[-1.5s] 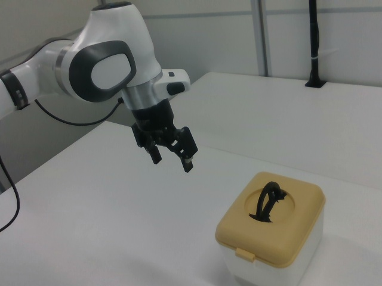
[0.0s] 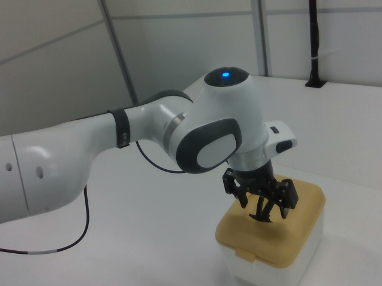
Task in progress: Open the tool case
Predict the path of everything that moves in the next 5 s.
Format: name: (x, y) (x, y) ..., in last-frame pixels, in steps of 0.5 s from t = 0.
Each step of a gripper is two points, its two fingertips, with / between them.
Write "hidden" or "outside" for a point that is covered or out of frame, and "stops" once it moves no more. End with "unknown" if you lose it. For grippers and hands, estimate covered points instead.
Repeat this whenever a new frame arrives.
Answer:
tan lid with black handle: (270, 217) (270, 217) (269, 214) (265, 207) (262, 200) (214, 181) (184, 191) (171, 205) (179, 212) stops
gripper: (285, 216)/(248, 207) (282, 207)/(248, 200) (275, 204)/(261, 201) (271, 204)/(267, 203) (262, 187)/(258, 186) (212, 167)/(208, 166) (168, 177)/(165, 176) (169, 195)/(166, 194) (176, 203)/(173, 203) (179, 204)/(171, 203) (178, 176)/(156, 172)

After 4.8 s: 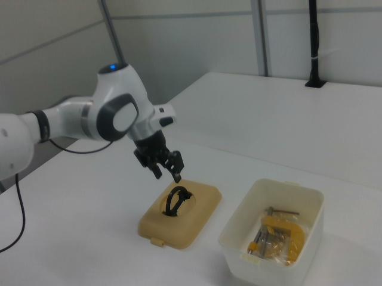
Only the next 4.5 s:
gripper: (179, 182)/(162, 179) (186, 170)/(158, 165) (187, 163)/(157, 157) (180, 164)/(151, 156) (171, 159)/(141, 151) (165, 156)/(136, 149) (167, 155)/(138, 148) (171, 157)/(142, 150) (171, 157)/(142, 150) unknown

